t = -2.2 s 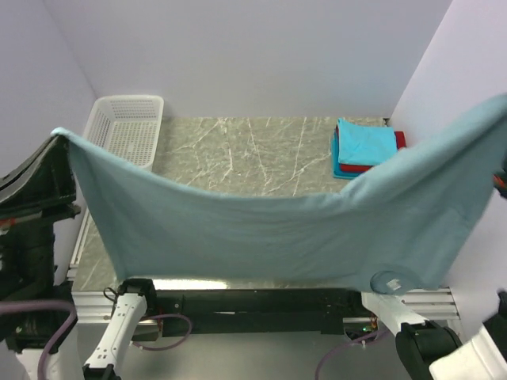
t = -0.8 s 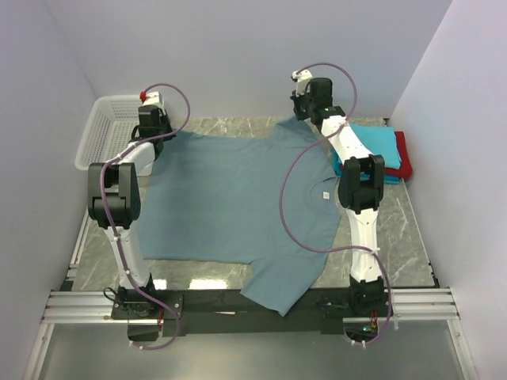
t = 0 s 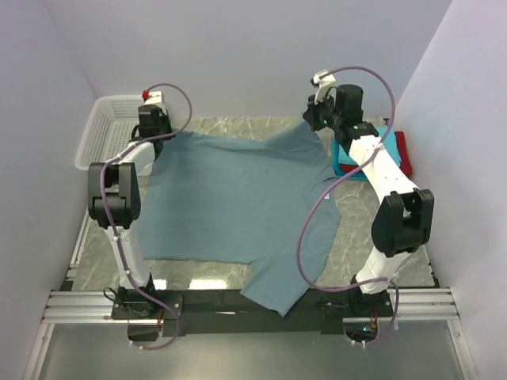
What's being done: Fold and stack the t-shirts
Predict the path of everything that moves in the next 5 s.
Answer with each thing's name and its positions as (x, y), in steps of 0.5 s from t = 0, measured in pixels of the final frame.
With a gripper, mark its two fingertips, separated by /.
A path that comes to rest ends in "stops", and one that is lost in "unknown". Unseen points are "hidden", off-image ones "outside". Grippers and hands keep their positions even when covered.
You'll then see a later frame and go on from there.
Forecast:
grey-blue t-shirt: (242, 205) (242, 206) (241, 206) (241, 206) (243, 201) (249, 189) (267, 205) (293, 244) (269, 230) (247, 220) (239, 216)
robot's left gripper: (170, 128)/(170, 128) (173, 131)/(173, 131) (165, 131)/(165, 131) (161, 128)/(161, 128) (162, 125)/(162, 125) (161, 118)/(161, 118) (93, 115)/(93, 115) (59, 155)/(59, 155) (143, 153)/(143, 153) (149, 162)/(149, 162) (147, 151)/(147, 151)
robot's right gripper: (304, 114)/(304, 114) (307, 124)/(307, 124) (311, 127)/(311, 127) (325, 125)/(325, 125) (323, 126)/(323, 126) (325, 116)/(325, 116) (437, 61)/(437, 61) outside (336, 38)/(336, 38) (272, 105)/(272, 105) (285, 93)/(285, 93)

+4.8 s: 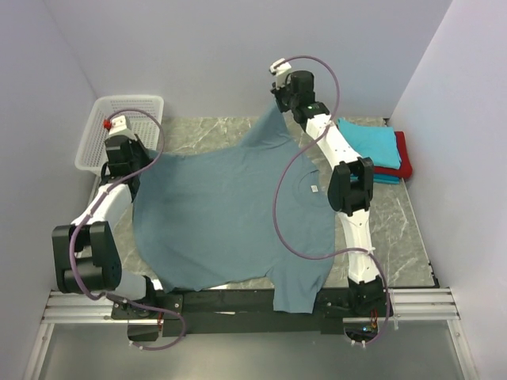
grey-blue t-shirt: (239, 217) (239, 216) (239, 215) (237, 217) (236, 219) (236, 222) (235, 224) (236, 227) stops
robot's left gripper: (147, 150)/(147, 150) (145, 159)/(145, 159) (136, 160)/(136, 160) (128, 165)/(128, 165) (125, 168)/(125, 168) (126, 172)/(126, 172) (124, 175)/(124, 175) (128, 180)/(128, 180) (130, 186)/(130, 186) (135, 187)/(135, 187) (135, 189)/(135, 189)
robot's right gripper: (278, 96)/(278, 96) (292, 96)/(292, 96) (289, 113)/(289, 113) (300, 113)/(300, 113) (300, 127)/(300, 127) (301, 133)/(301, 133) (303, 143)/(303, 143) (305, 152)/(305, 152) (306, 156)/(306, 156) (306, 159)/(306, 159) (309, 161)/(309, 161)

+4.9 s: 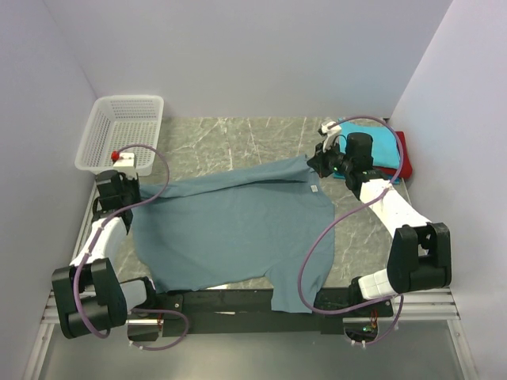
robot's left gripper: (136, 188)/(136, 188) (136, 194)/(138, 194) (117, 188)/(138, 186) (118, 185)/(140, 179) (124, 176)/(147, 172) (132, 182)/(155, 180) (138, 181)/(161, 181) (140, 180)/(163, 181) (143, 180)/(167, 182) stops
robot's right gripper: (308, 161)/(308, 161) (311, 162)/(311, 162) (312, 166)/(312, 166) (314, 170)/(314, 170) (314, 183)/(314, 183) (312, 194)/(312, 194) (309, 200)/(309, 200) (307, 211)/(310, 203) (277, 184)/(281, 179) (275, 179)/(280, 175) (276, 184)/(278, 182)

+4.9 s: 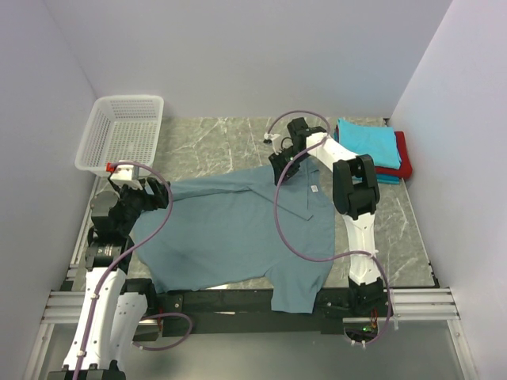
robot's left gripper: (145, 180)/(168, 182) (146, 181)/(169, 182) (146, 181)/(169, 183) (147, 181)/(170, 183) (147, 181)/(170, 183) (147, 181)/(170, 183) (147, 181)/(170, 183) (144, 196)/(155, 187) (139, 218)/(144, 203) (136, 217)/(138, 211) (125, 214)/(129, 200)
robot's right gripper: (275, 184)/(279, 181) (279, 182)/(279, 182) (283, 188)/(283, 188) (284, 191)/(284, 191) (281, 190)/(281, 190) (265, 203)/(265, 203) (259, 222)/(261, 217) (279, 190)/(282, 187) (277, 196)/(279, 193) (278, 197)/(280, 193) (287, 190)/(290, 187)

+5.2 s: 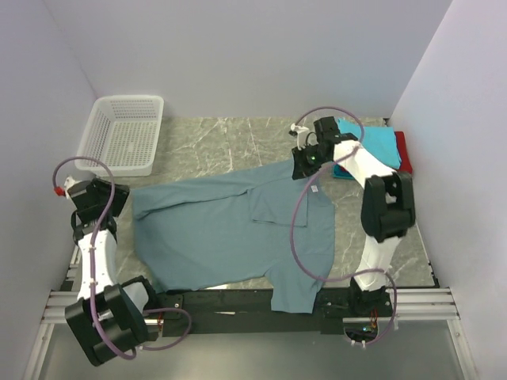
grey-blue t-shirt: (237, 230) (237, 229) (238, 226) (238, 225) (239, 224) (243, 220) (248, 212) (256, 201) stops
robot's left gripper: (123, 198)/(128, 187) (131, 192)/(140, 181) (131, 185)/(145, 175) (130, 186)/(145, 176) (130, 185)/(145, 176) (130, 185)/(145, 176) (130, 185)/(145, 176) (152, 184)/(168, 177) (206, 221)/(223, 219) (197, 274)/(207, 265) (187, 275)/(195, 264)
robot's right gripper: (293, 178)/(293, 178) (298, 169)/(298, 169) (297, 160)/(297, 160) (294, 143)/(305, 136) (300, 152)/(311, 146) (305, 158)/(305, 158) (311, 137)/(311, 137) (305, 130)/(318, 124) (298, 181)/(301, 162) (305, 230)/(305, 212) (307, 227)/(309, 210)

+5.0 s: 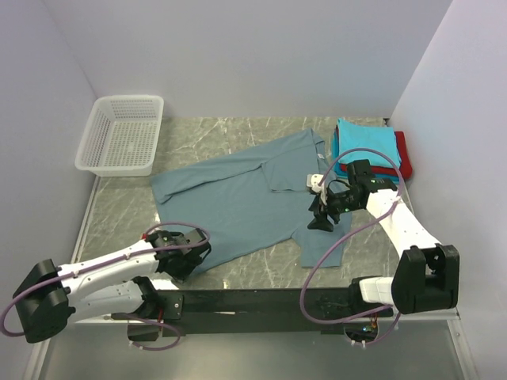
robot's left gripper: (188, 275)/(196, 264) (179, 279)/(188, 268) (182, 281)/(188, 273) (184, 269)/(184, 269) (184, 267)/(184, 267) stops
robot's right gripper: (307, 227)/(309, 210) (308, 227)/(309, 210) (310, 228)/(311, 211) (327, 253)/(323, 235) (342, 266)/(334, 254) (326, 245)/(324, 243) (305, 222)/(303, 211) (333, 252)/(329, 238) (340, 265)/(331, 251) (328, 246)/(328, 246) (297, 208)/(297, 192)

